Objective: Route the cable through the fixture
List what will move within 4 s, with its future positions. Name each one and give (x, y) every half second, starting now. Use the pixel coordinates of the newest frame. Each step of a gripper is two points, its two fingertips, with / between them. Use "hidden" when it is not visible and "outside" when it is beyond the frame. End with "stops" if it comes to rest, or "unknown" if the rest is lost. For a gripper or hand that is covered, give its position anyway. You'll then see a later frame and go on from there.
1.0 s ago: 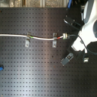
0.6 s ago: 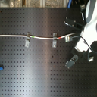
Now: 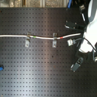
white cable with colored markers: (42, 38) (41, 38) (40, 38) (39, 38) (39, 38) (39, 39) (38, 39) stops
robot's right gripper: (82, 37)/(83, 36) (83, 38)/(83, 37) (80, 39)/(80, 38) (79, 39)/(79, 39) (80, 39)/(80, 38) (78, 38)/(79, 38) (78, 38)/(79, 37) (78, 38)/(78, 37) (77, 37)/(78, 37)

